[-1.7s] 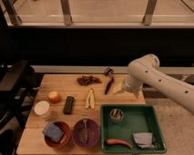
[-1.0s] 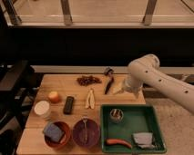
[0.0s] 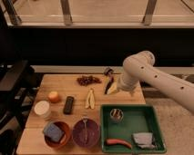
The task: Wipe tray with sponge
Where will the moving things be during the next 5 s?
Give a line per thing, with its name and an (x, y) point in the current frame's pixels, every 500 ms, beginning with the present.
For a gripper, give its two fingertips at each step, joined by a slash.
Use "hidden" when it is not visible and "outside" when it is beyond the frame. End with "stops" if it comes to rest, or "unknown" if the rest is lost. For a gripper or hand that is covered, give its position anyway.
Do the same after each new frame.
robot's right gripper: (131, 96)/(110, 95) (110, 97)/(89, 100) (108, 97)/(87, 101) (106, 98)/(85, 103) (84, 101)/(66, 113) (61, 105)/(46, 122) (59, 106)/(43, 124) (55, 112)/(40, 130) (54, 118)/(38, 136) (54, 120)/(38, 138) (53, 124)/(39, 138)

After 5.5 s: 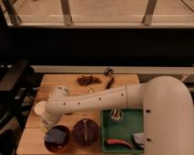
blue sponge: (56, 136) (58, 135) (58, 135) (58, 135) (58, 135) (58, 135) (58, 135) (57, 136) (57, 136) (58, 133) (65, 125)
robot's right gripper: (49, 128)/(46, 132) (51, 125)/(50, 126) (53, 122)/(52, 123) (60, 115)/(48, 126) (63, 115)/(43, 132) (62, 118)/(42, 135) (60, 120)/(43, 138) (59, 123)/(43, 141) (53, 129)/(47, 137) (53, 130)/(52, 131) (60, 120)/(59, 121)

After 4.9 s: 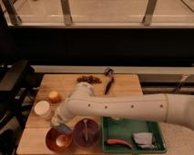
blue sponge: (61, 127) (81, 118) (93, 114) (100, 111) (113, 108) (123, 107) (130, 107) (130, 108) (129, 113) (130, 122) (142, 122)
robot's right gripper: (58, 122)/(57, 123) (80, 111)/(78, 112) (94, 107)/(92, 108) (96, 106)/(95, 106) (113, 101)/(112, 101) (126, 98)/(124, 98) (131, 100)/(130, 100) (131, 100)/(130, 100) (130, 106)/(129, 105) (132, 113)/(131, 113) (143, 114)/(141, 113)

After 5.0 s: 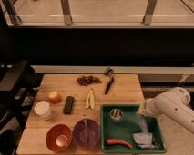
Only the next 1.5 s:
blue sponge: (142, 122) (134, 115) (132, 122) (139, 123)
robot's right gripper: (143, 114)/(141, 113) (136, 105)/(135, 105) (131, 115)/(130, 114) (142, 117)/(141, 117)

